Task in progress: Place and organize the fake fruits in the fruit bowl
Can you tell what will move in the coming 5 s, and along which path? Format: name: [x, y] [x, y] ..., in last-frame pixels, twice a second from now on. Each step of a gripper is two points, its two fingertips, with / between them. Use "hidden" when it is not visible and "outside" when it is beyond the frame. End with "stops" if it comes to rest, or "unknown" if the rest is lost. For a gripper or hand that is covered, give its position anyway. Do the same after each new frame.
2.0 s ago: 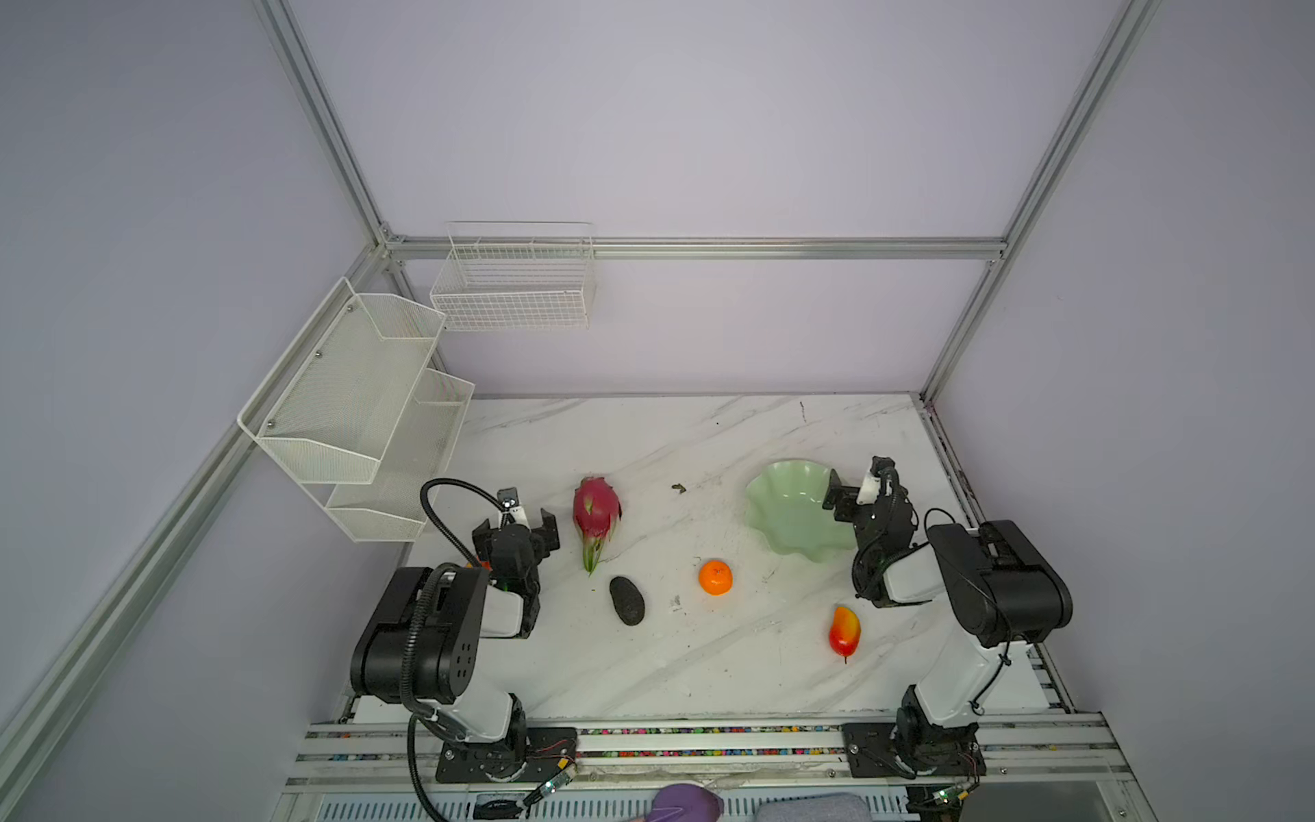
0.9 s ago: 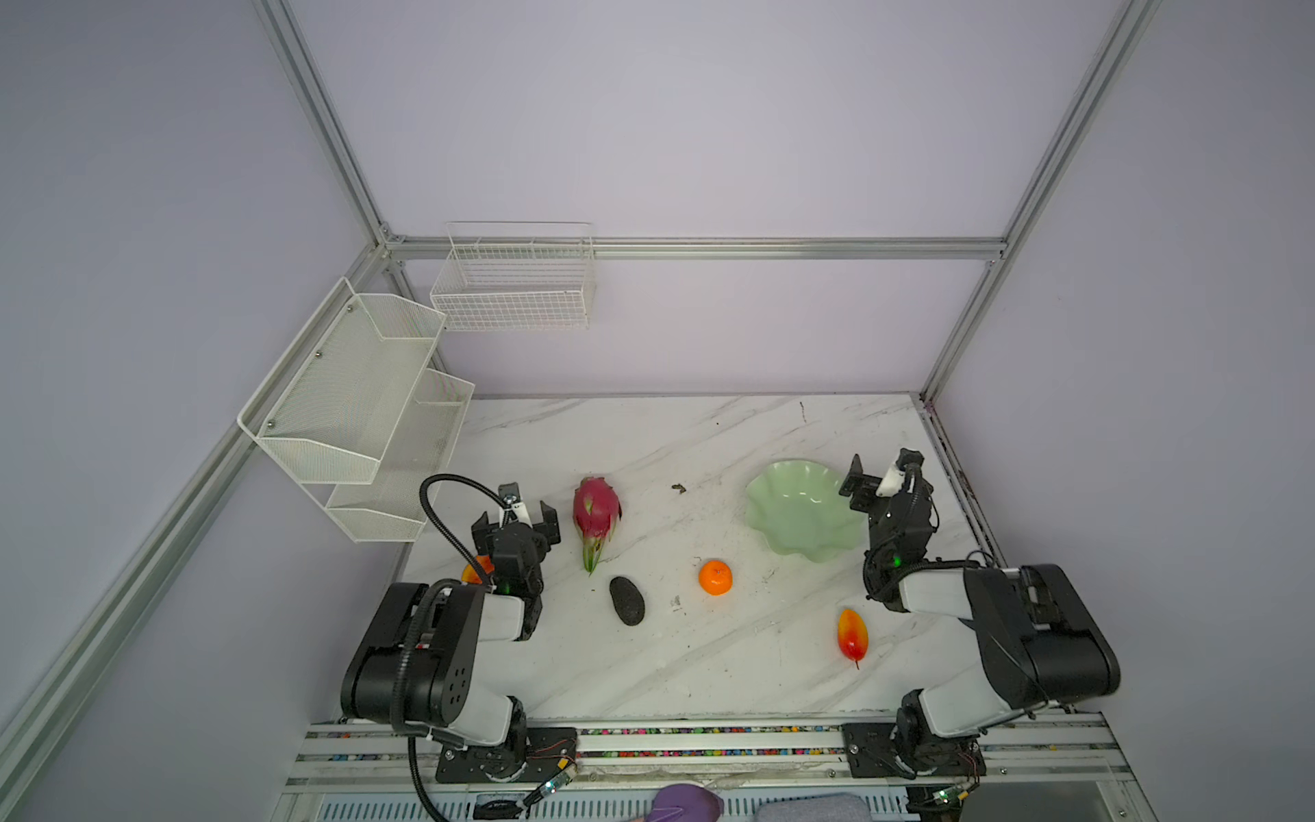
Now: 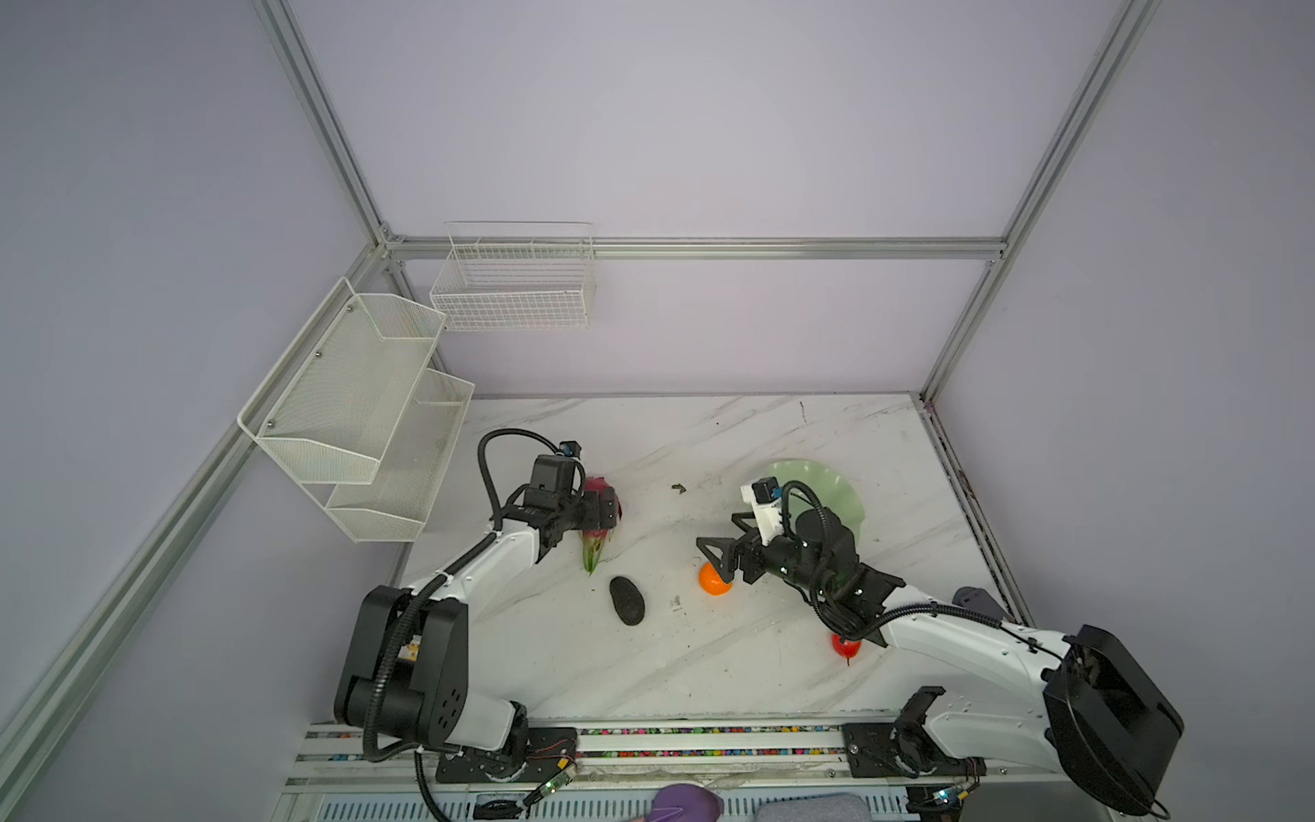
pink dragon fruit: [596, 516] [596, 516] [638, 500] [785, 474] [805, 496] [803, 507] stops
robot's left gripper: [567, 505]/[615, 503] [573, 504]/[619, 503] [615, 489]/[647, 492] [779, 451]/[809, 466] [800, 482]/[828, 497] [796, 492]/[827, 509] [794, 471]/[833, 497] [659, 484]/[713, 500] [593, 591]/[641, 587] [606, 601]/[646, 594] [612, 601]/[636, 598]
robot's right gripper: [699, 539]/[733, 517] [697, 541]/[731, 520] [771, 491]/[812, 494] [827, 494]/[864, 507] [821, 511]/[855, 515] [818, 513]/[852, 517] [817, 507]/[852, 513] [777, 518]/[813, 516] [697, 561]/[726, 541] [690, 566]/[720, 543] [697, 557]/[730, 538]

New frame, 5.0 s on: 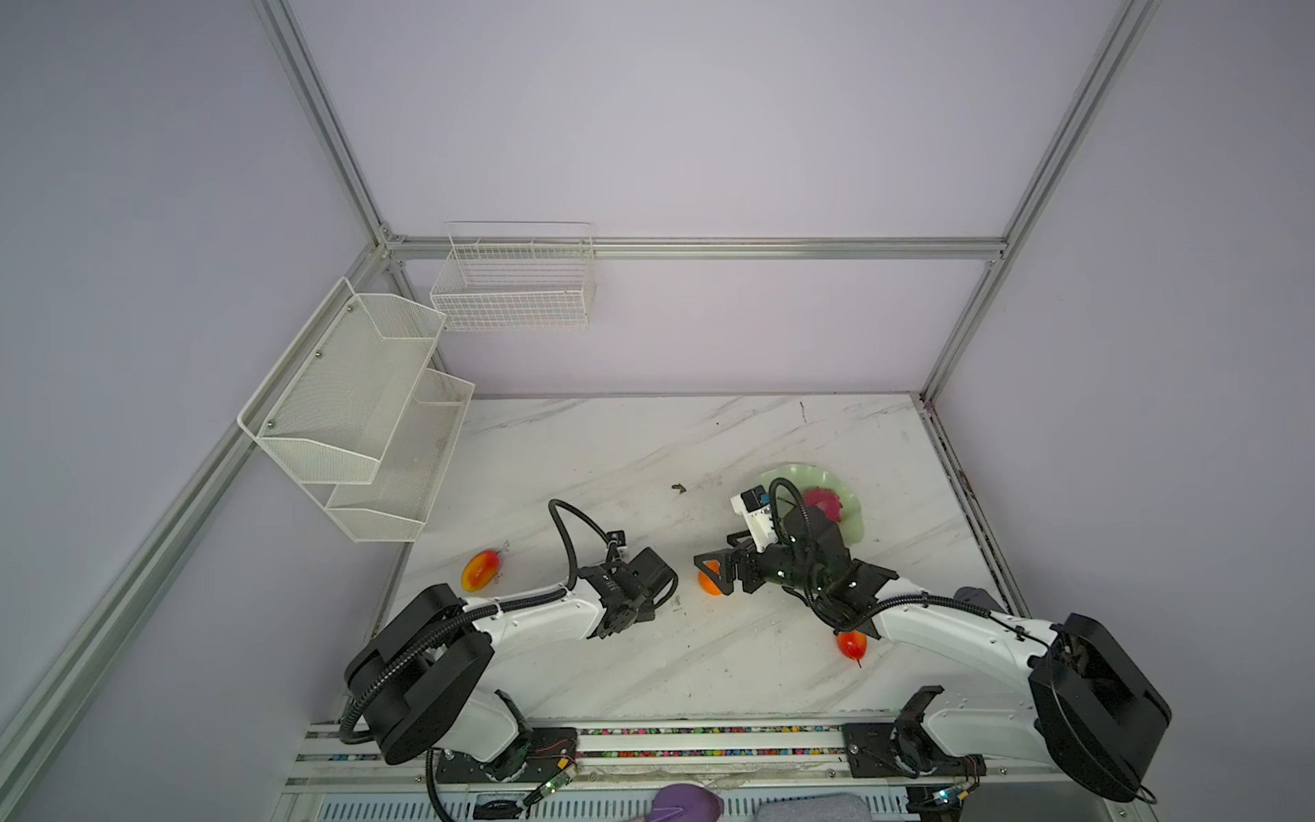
dark avocado: hidden [760, 485] [767, 496] [774, 505] stops
red-yellow mango: [481, 569] [481, 569] [481, 569] [481, 569] hidden [481, 569] [486, 571] [501, 570] [525, 564] [631, 489] [763, 461]
robot's left gripper: [613, 601]/[636, 598] [711, 493]/[733, 500] [769, 484]/[787, 496] [768, 485]/[791, 501] [667, 439]/[703, 449] [479, 544]/[525, 526] [467, 569]/[513, 552] [475, 574]/[517, 561] [507, 565]/[530, 557] [633, 466]/[656, 466] [764, 445]/[783, 454]
robot's right gripper: [696, 559]/[728, 539] [780, 502]/[813, 505] [797, 507]/[829, 512] [795, 513]/[828, 518] [759, 508]/[795, 505] [655, 566]/[686, 545] [656, 568]/[686, 545] [655, 573]/[685, 550] [656, 571]/[687, 549] [770, 489]/[800, 487] [816, 494]/[841, 506]

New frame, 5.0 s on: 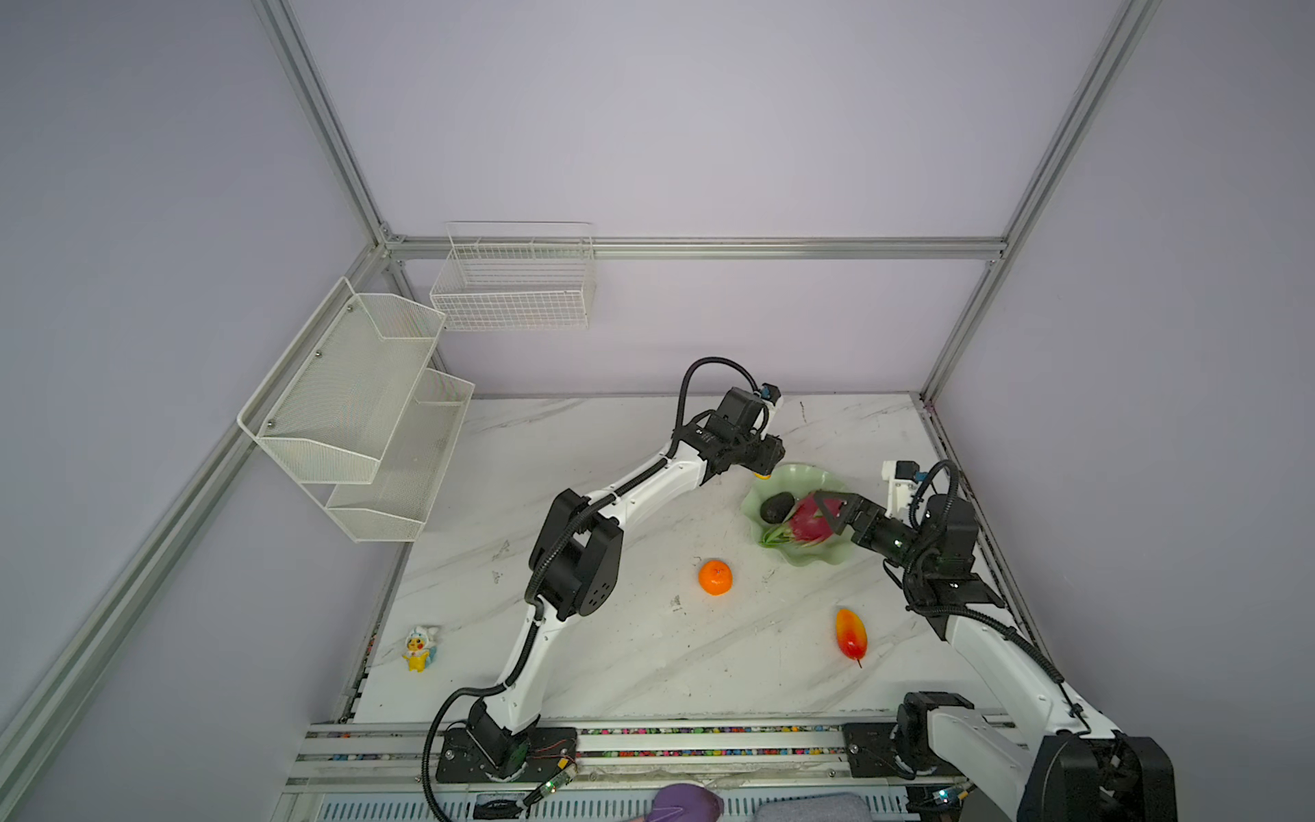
red-yellow mango: [760, 460] [798, 465] [804, 471] stops
red-yellow mango: [851, 633] [851, 633] [851, 633] [851, 633] [851, 633] [851, 633] [851, 633] [854, 643] hidden hidden [773, 475]
robot's left gripper: [763, 444]/[782, 452] [806, 447]/[822, 460] [804, 462]/[821, 476] [804, 460]/[825, 478] [786, 453]/[816, 479] [821, 578]/[862, 597] [816, 617]/[858, 625] [846, 631]/[881, 639] [821, 609]/[844, 618] [743, 488]/[763, 494] [767, 473]/[784, 484]
robot's right gripper: [816, 495]/[840, 507] [818, 497]/[844, 507] [818, 500]/[845, 508] [820, 499]/[847, 508] [836, 504]/[872, 521] [845, 502]/[882, 520] [859, 510]/[894, 514] [851, 526]/[882, 523] [847, 528]/[878, 524] [824, 534]/[850, 539] [820, 522]/[844, 529]

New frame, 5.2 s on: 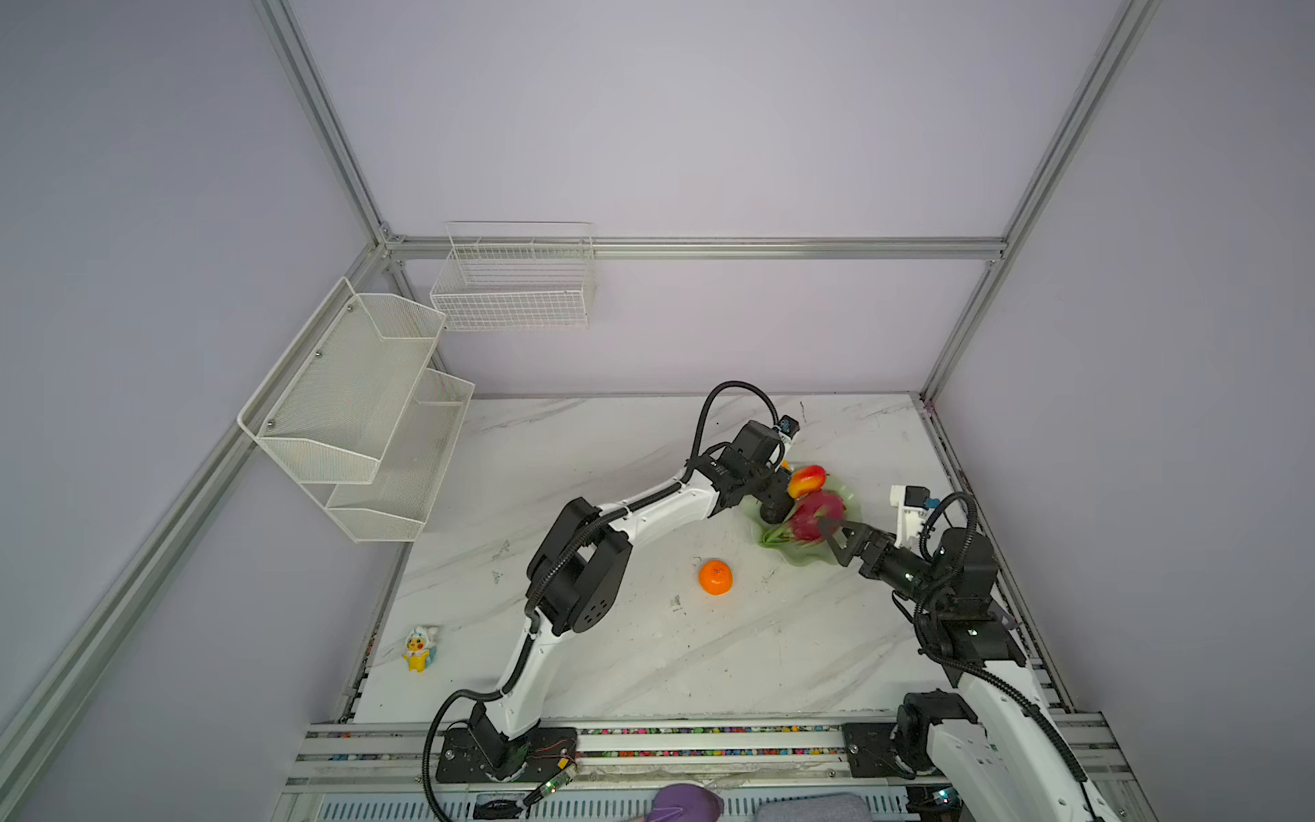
round orange: [715, 577] [715, 577] [715, 577] [715, 577] hidden [719, 565] [754, 537] [801, 516] [799, 530] [799, 545] [799, 545]
robot's left gripper: [772, 468]/[788, 480] [770, 476]/[790, 491] [767, 465]/[796, 486] [699, 529]/[736, 547] [694, 569]/[729, 589] [703, 569]/[722, 579] [740, 538]/[761, 551] [792, 518]/[812, 532] [788, 524]/[815, 545] [774, 499]/[807, 523] [516, 486]/[575, 482]
robot's right gripper: [820, 521]/[844, 528] [818, 517]/[843, 525] [817, 516]/[843, 524] [765, 549]/[794, 544] [759, 560]/[789, 553] [761, 555]/[794, 552] [800, 527]/[834, 533] [813, 528]/[847, 537] [816, 529]/[850, 538] [819, 522]/[856, 534] [868, 465]/[909, 491]

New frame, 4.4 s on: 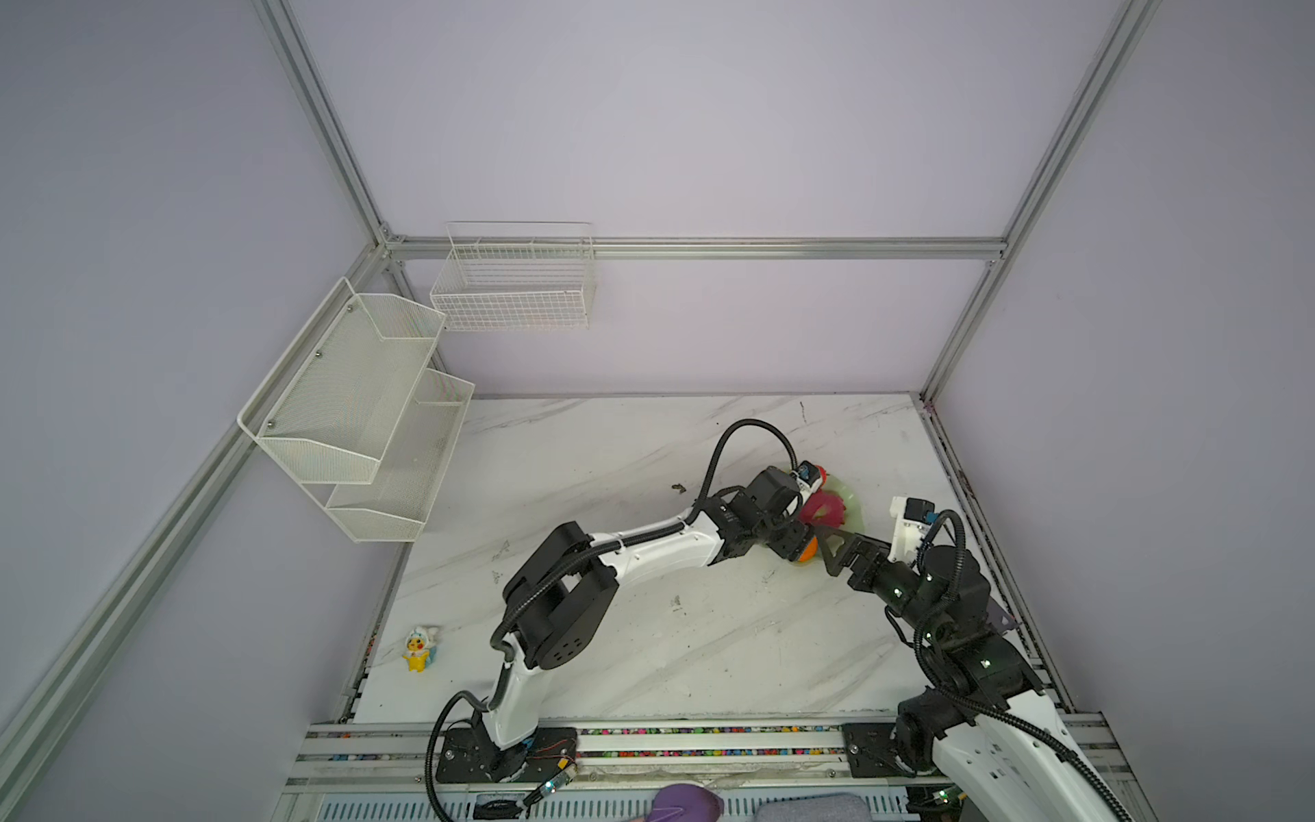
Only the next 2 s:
robot's left gripper: [782, 510]/[812, 534] [550, 466]/[608, 468] [469, 535]/[522, 522] [492, 523]/[542, 514] [492, 518]/[543, 509]
robot's right gripper: [818, 526]/[854, 537] [862, 467]/[899, 494] [873, 484]/[921, 501] [867, 474]/[916, 486] [853, 470]/[901, 478]

